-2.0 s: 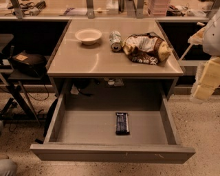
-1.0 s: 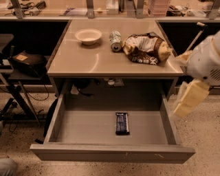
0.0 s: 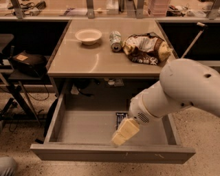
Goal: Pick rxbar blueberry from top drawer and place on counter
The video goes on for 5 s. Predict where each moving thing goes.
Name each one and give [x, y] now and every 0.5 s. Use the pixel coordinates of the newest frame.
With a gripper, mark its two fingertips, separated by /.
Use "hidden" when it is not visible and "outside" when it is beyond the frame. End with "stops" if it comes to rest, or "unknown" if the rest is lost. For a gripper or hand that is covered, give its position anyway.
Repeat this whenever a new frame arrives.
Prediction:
robot gripper with yellow fingers: [114, 143]/[132, 101] [118, 129]/[140, 97] [122, 111]/[144, 89] [126, 96]/[146, 82] [125, 96]/[145, 82] [125, 95]/[144, 82] [123, 102]/[143, 88] [122, 107]/[143, 93] [119, 115]/[140, 100] [116, 123]/[137, 107] [113, 126]/[134, 109]

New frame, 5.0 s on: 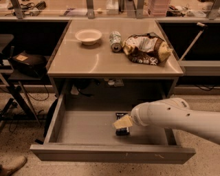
dark blue rxbar: [122, 124] [122, 124] [122, 124] [122, 124] [122, 124] [122, 124] [122, 125] [122, 125] [122, 125] [122, 126] [127, 121]
robot gripper with yellow fingers: [113, 126]/[134, 109] [104, 137]/[127, 117] [103, 138]/[126, 118] [107, 132]/[128, 114] [114, 123]/[134, 108] [109, 137]/[133, 119] [103, 143]/[128, 123] [107, 139]/[128, 124] [111, 135]/[127, 124] [115, 132]/[126, 124] [122, 126]/[131, 119]

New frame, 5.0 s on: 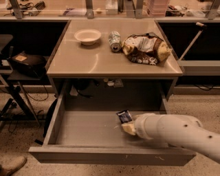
dark blue rxbar: [127, 121] [139, 105] [154, 92] [140, 74] [126, 55] [107, 43] [81, 42] [93, 37] [100, 38] [103, 45] [104, 60]
robot gripper with yellow fingers: [122, 126]/[131, 119] [134, 110]/[143, 103] [149, 98]/[158, 89] [135, 81]/[144, 69] [120, 64]/[130, 49] [103, 52]/[112, 35] [79, 51]/[85, 33] [91, 46]/[97, 30] [99, 46]/[105, 31] [103, 52]/[108, 38] [104, 66]/[108, 53]

